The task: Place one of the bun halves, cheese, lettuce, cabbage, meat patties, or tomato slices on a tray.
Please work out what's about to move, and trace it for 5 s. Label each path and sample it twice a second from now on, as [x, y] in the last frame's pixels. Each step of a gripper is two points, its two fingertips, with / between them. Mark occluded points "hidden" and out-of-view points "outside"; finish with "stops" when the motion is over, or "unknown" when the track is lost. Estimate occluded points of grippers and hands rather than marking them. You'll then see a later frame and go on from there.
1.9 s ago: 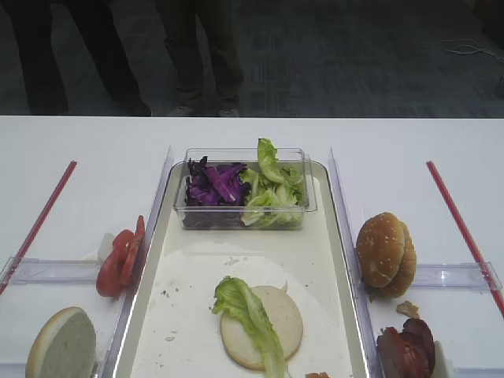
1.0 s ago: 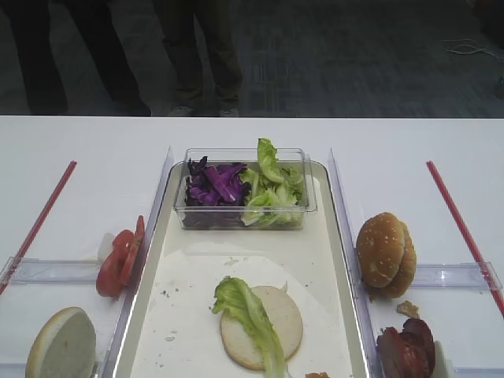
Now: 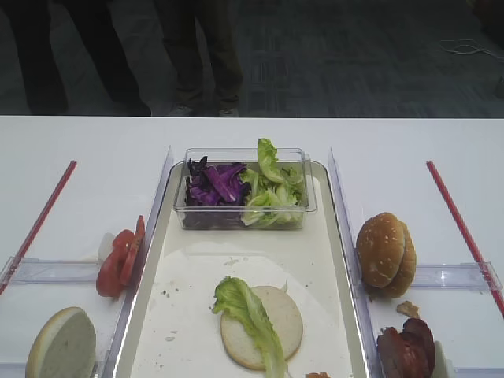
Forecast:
robot's right gripper: outside outside outside outside outside outside [502, 315]/outside [438, 336]/[477, 332] [387, 329]/[424, 324] [372, 343]/[404, 338] [378, 353]/[399, 350]

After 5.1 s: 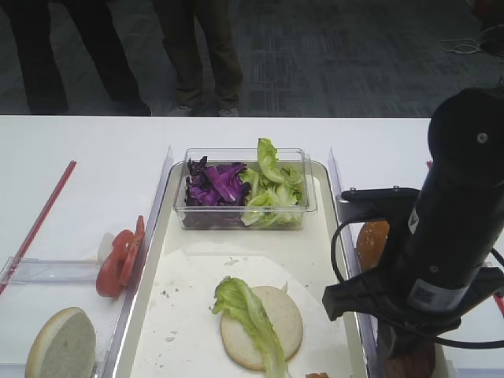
round pink meat slice: [392, 358] [392, 358] [392, 358] [392, 358] [394, 358] [394, 355] [393, 355] [387, 344] [382, 317] [381, 300] [345, 299]
robot's right gripper: [382, 353]/[396, 351] [386, 355]/[397, 353] [387, 357]/[398, 355] [388, 360]/[399, 357] [389, 357]/[399, 355] [391, 346]/[402, 344] [392, 340]/[403, 339] [388, 341]/[399, 340] [377, 305]/[388, 304] [377, 288]/[387, 287] [339, 283]/[348, 282]

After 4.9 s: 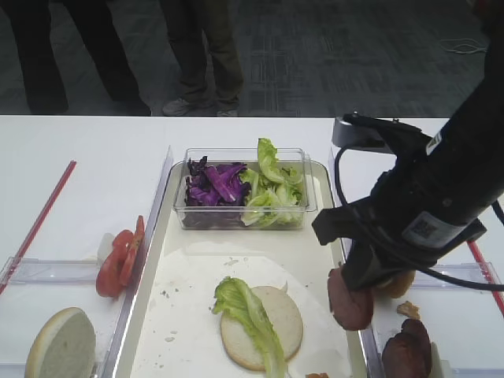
round pink meat slice: [350, 298] [315, 306] [287, 291] [268, 288] [262, 294] [259, 296] [259, 302] [254, 313] [257, 310] [256, 314] [260, 316]
robot's right gripper: [346, 283]/[355, 283] [310, 290]/[318, 290] [296, 256]/[303, 258] [270, 264]/[276, 268] [268, 275]/[274, 278] [264, 275]/[269, 278] [264, 285]/[269, 287] [260, 294]/[265, 296] [262, 292]/[268, 295] [261, 294]/[267, 297] [264, 298]/[270, 301]

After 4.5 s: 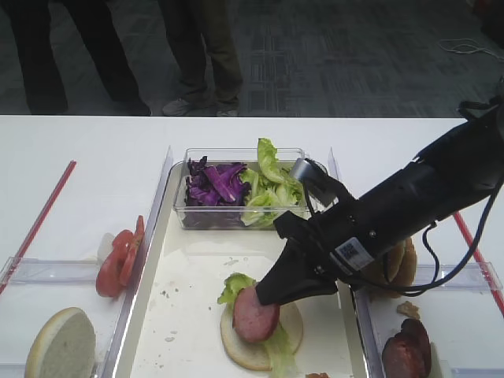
round pink meat slice: [256, 313] [260, 316] [263, 318] [267, 320] stops
robot's right gripper: [261, 294]/[267, 297] [264, 298]/[270, 301] [256, 294]/[277, 306] [257, 275]/[280, 289] [256, 248]/[281, 261] [253, 216]/[279, 231] [282, 211]/[311, 220] [328, 213]/[358, 215] [369, 217]/[402, 215] [378, 214]/[410, 213] [436, 198]/[470, 200]

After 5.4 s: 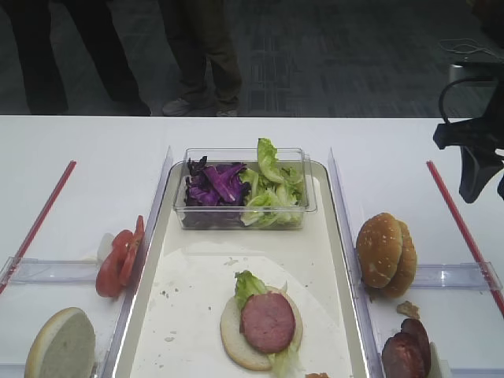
robot's right gripper: [466, 197]/[499, 197] [480, 217]/outside outside outside outside outside outside outside outside outside outside

